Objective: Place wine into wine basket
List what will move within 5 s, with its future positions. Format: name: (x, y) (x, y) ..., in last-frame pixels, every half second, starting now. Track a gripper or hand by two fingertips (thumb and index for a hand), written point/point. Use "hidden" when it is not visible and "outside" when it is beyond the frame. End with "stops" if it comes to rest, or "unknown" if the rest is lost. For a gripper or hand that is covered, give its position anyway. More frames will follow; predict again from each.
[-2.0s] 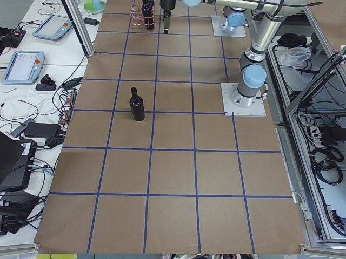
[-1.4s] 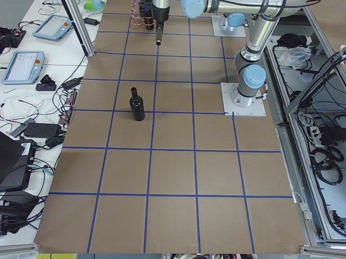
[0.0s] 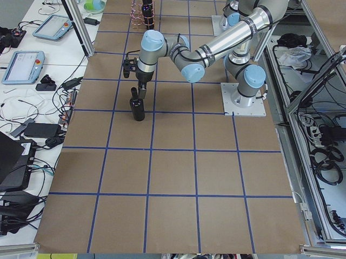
dark wine bottle: (137, 106) (137, 106) (137, 106) (137, 101) (144, 86) (156, 68) (166, 55) (171, 51) (175, 47) stops
person's hand: outside outside outside outside (6, 19)/(8, 22) (7, 23)/(9, 25) (8, 31)/(12, 30) (9, 32)/(12, 32) stops
robot's left gripper: (139, 99)/(139, 86) (136, 101)/(136, 89) (135, 97)/(135, 91) (134, 95)/(135, 90) (138, 77)/(139, 72) (154, 57)/(154, 53) (166, 42)/(165, 39) (173, 37)/(171, 34) (176, 37)/(173, 34) stops

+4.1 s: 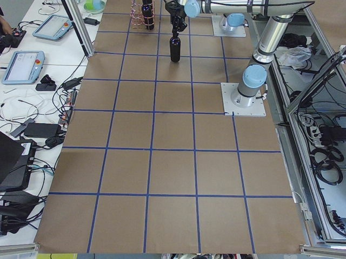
robot's left gripper: (176, 37)/(173, 34) (177, 37)/(174, 34) (177, 38)/(174, 35) (179, 36)/(171, 29) (169, 30)/(162, 21) (162, 36)/(157, 26) (160, 40)/(159, 30) (162, 42)/(163, 31) (163, 42)/(165, 31) (165, 45)/(166, 34) (166, 46)/(167, 35)
robot's right gripper: outside outside outside outside outside outside (167, 10)/(167, 2) (175, 23)/(174, 15) (177, 33)/(176, 24) (178, 38)/(178, 29) (178, 38)/(178, 31)

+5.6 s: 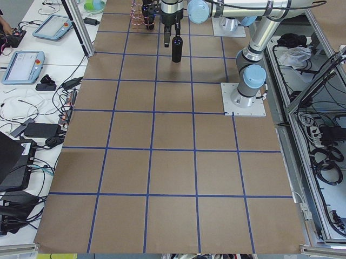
dark wine bottle: (177, 47) (174, 43) (172, 39) hidden hidden hidden hidden hidden hidden hidden hidden
robot's right gripper: (178, 38)/(178, 33) (178, 38)/(178, 34) (176, 33)/(176, 30) (171, 4)/(171, 2) outside outside outside outside outside outside outside

